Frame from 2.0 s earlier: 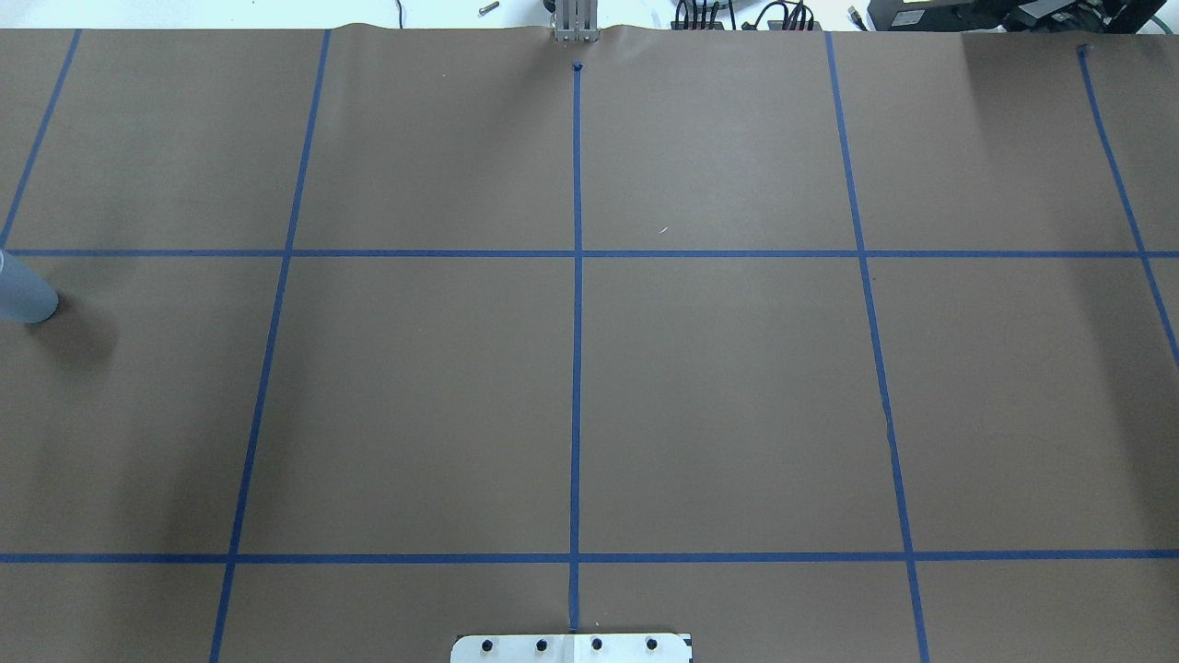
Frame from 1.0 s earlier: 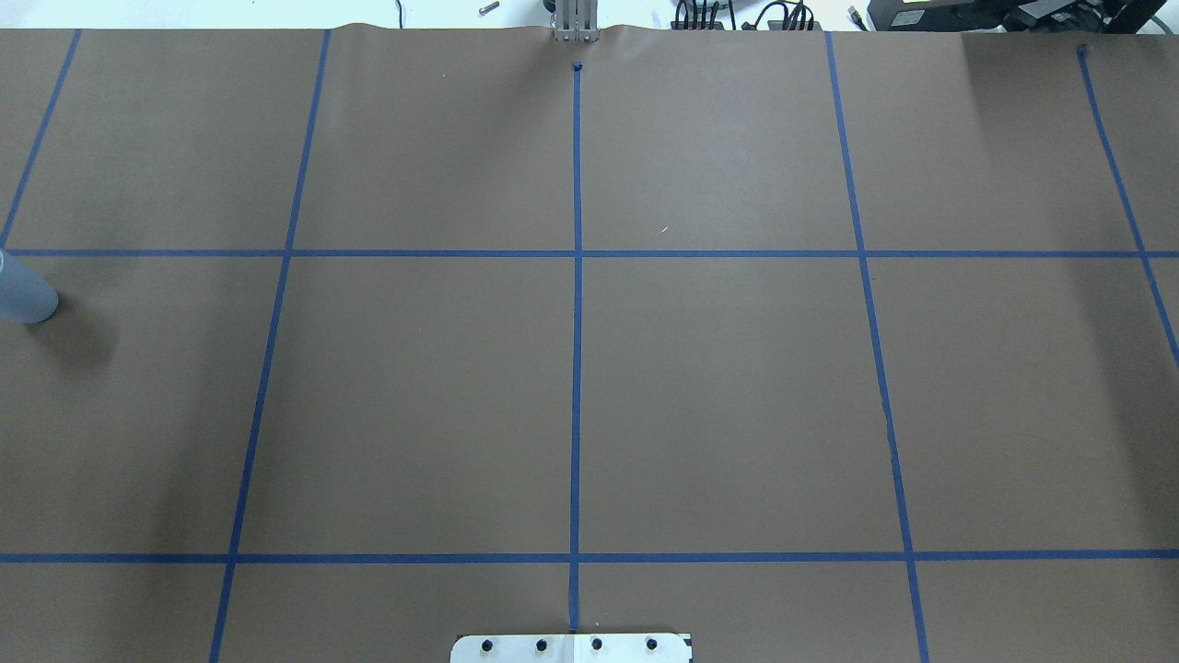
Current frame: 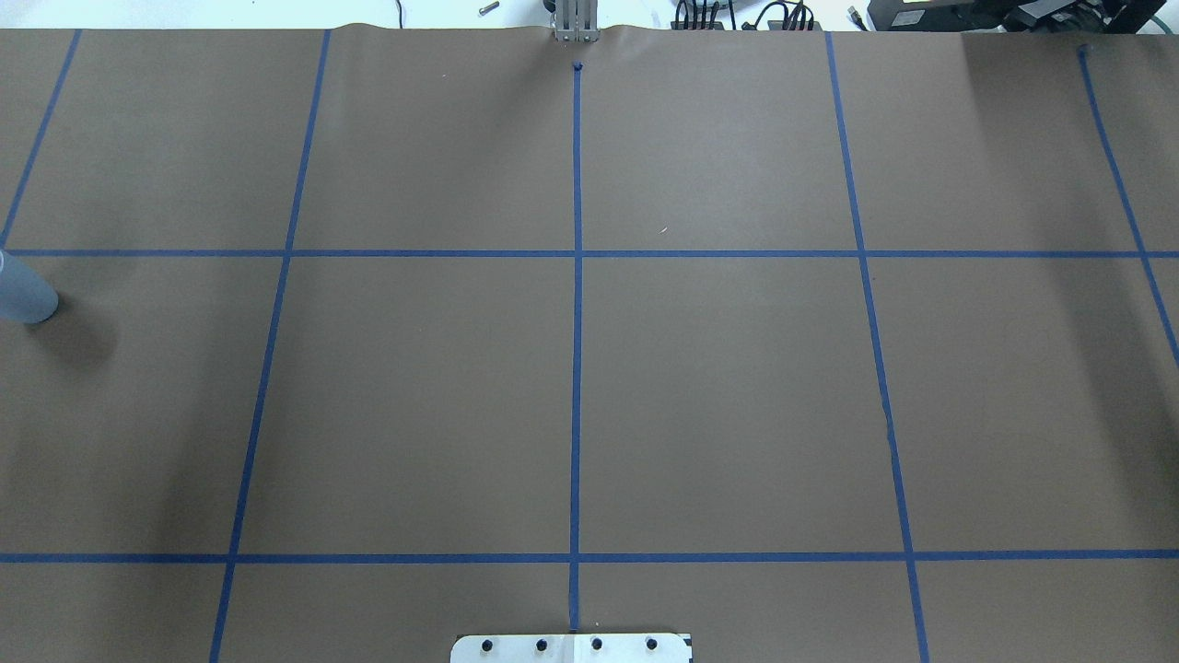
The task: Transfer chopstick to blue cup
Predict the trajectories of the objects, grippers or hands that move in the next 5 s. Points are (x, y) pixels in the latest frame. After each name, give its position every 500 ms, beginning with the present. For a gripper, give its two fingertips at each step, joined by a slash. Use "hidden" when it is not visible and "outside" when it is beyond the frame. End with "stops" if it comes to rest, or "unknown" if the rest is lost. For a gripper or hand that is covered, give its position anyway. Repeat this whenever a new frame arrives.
blue cup: (17, 287) (17, 287) (17, 287) (18, 284) (21, 277) (24, 269) (77, 241) (204, 182) (338, 145) (505, 220) (564, 254)
robot's left gripper: outside outside outside outside outside outside outside (73, 131)/(77, 130) (341, 148)/(344, 146) (491, 225)/(494, 224) (534, 256)/(537, 255)

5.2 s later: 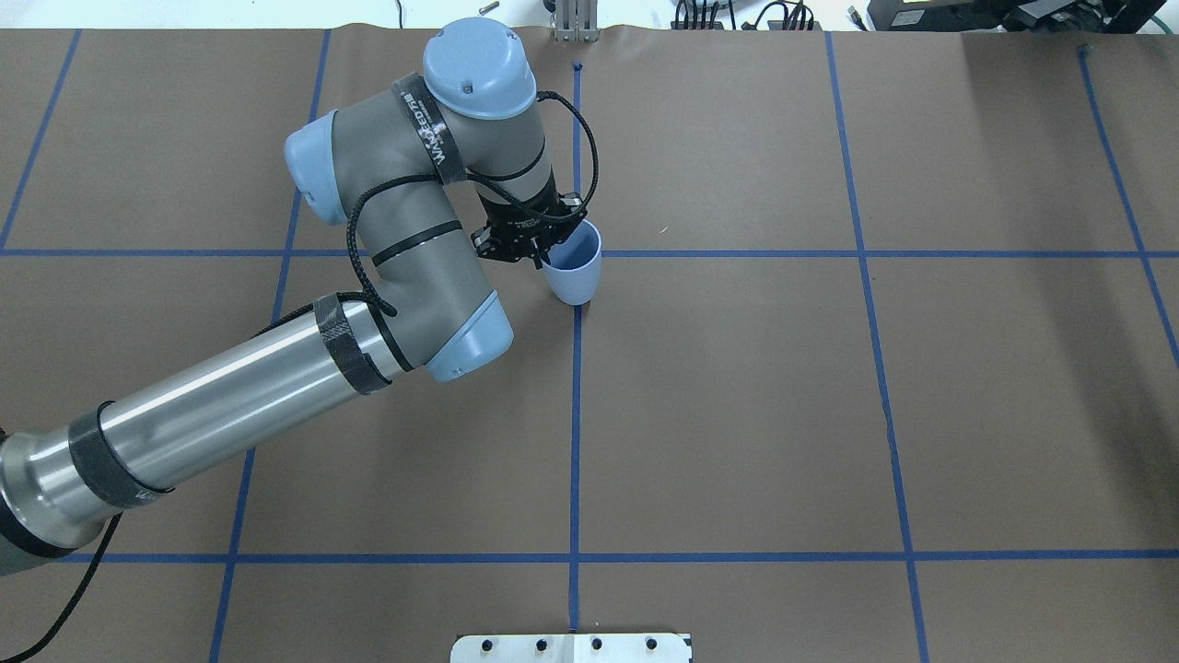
robot's left gripper: (538, 261)/(541, 260) (538, 263)/(551, 258) (461, 227)/(532, 197) (390, 214)/(466, 186) (370, 203)/(446, 176) stops

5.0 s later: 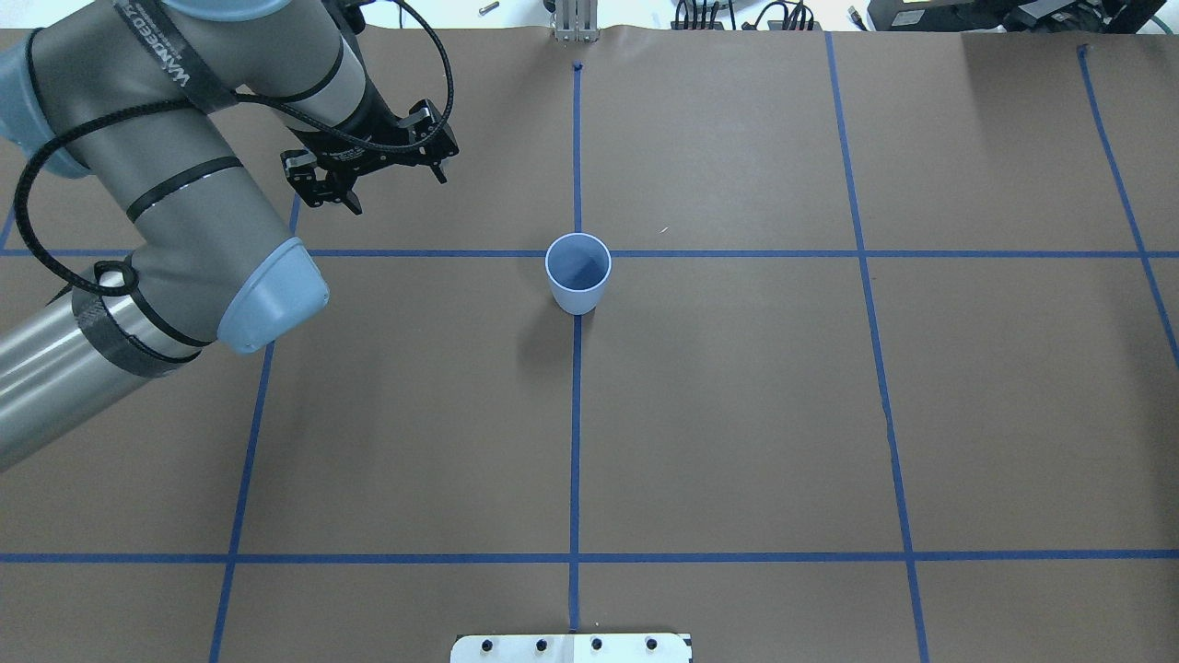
pink chopstick: hidden hidden hidden hidden hidden hidden (935, 31) (725, 115) (624, 224) (593, 261) (583, 274)
robot's left gripper: (361, 205)/(438, 177) (362, 204)/(439, 176) (362, 204)/(440, 176) (360, 204)/(438, 176) (336, 215)/(413, 187) (301, 219)/(379, 190) (277, 219)/(354, 190) (218, 205)/(298, 182) (186, 203)/(268, 185) (175, 205)/(257, 189) (169, 203)/(251, 188)
robot's right gripper: outside outside outside outside outside outside (953, 35)/(962, 39) (718, 132)/(726, 137) (615, 238)/(624, 241) (587, 265)/(595, 268) (572, 271)/(581, 274)

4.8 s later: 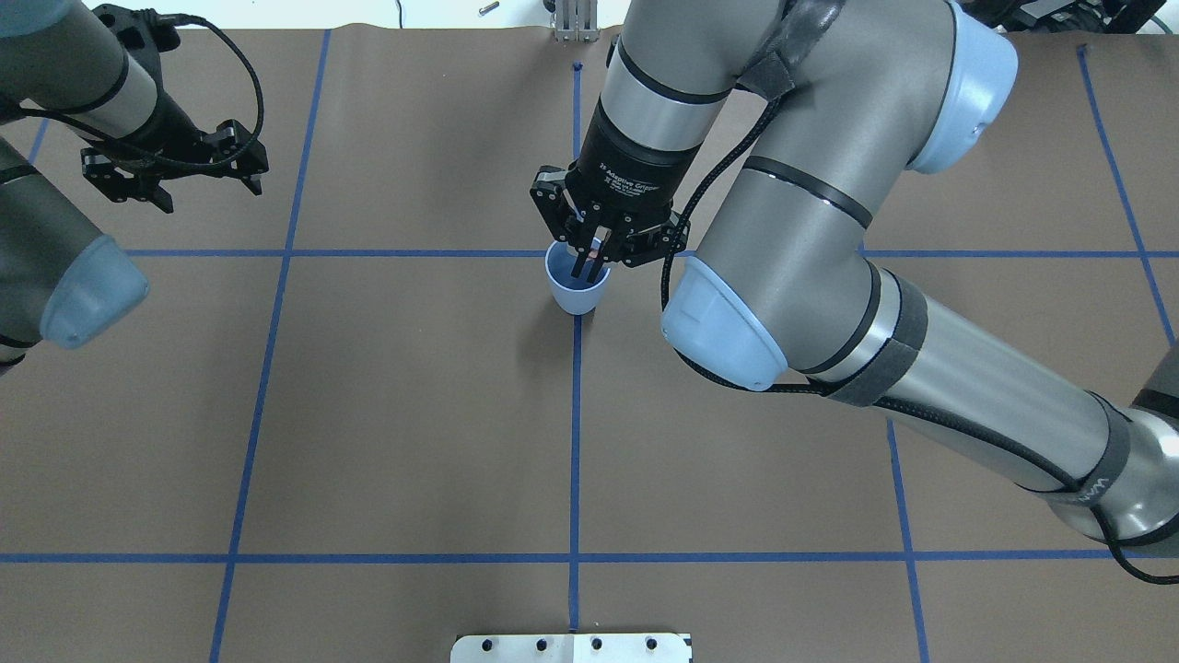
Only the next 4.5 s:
robot's left gripper: (172, 204)/(254, 188) (168, 203)/(250, 187) (162, 196)/(244, 180) (87, 155)/(173, 144) outside outside outside outside stops
robot's right gripper: (579, 270)/(588, 273) (570, 274)/(577, 277) (557, 253)/(616, 267) (699, 201)/(775, 195) (972, 142)/(1046, 122) outside outside outside outside outside

